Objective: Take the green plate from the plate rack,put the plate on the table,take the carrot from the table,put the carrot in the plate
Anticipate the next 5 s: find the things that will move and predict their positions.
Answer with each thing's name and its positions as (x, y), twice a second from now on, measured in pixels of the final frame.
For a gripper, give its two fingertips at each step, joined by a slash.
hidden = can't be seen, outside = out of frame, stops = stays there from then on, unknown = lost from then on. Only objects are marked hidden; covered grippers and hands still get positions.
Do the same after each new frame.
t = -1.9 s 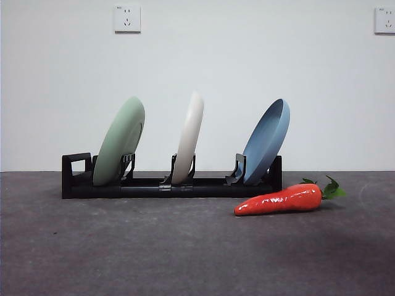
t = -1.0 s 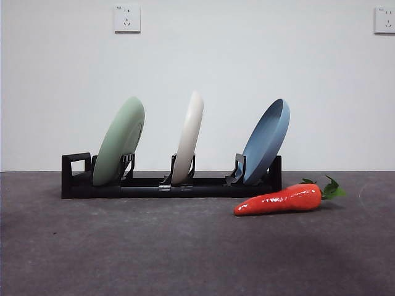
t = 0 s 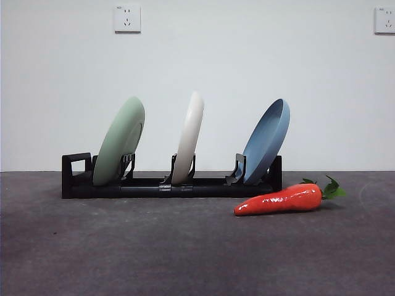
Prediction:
green plate: (119, 141) (119, 141) (119, 141) (119, 141) (120, 140) (123, 119) (114, 62) (91, 43) (121, 158) (136, 222) (136, 222)
left gripper: outside outside outside (116, 109)/(145, 104) (124, 115)/(139, 115) (129, 90)/(136, 91) (129, 52)/(136, 53) outside (133, 163)/(133, 174) (141, 232)/(139, 253) outside

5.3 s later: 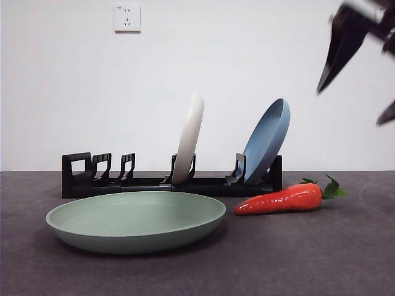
orange carrot with green leaves: (291, 199) (291, 199) (297, 199) (277, 134) (213, 132) (155, 175) (146, 196) (135, 208) stops
right gripper: (318, 93)/(377, 124) (272, 176)/(333, 202) (280, 193)/(322, 205) (258, 134)/(291, 139) (194, 128)/(227, 134) (136, 169)/(167, 174) (122, 193)/(161, 194) (126, 134)/(187, 146) (265, 0)/(320, 14) outside outside

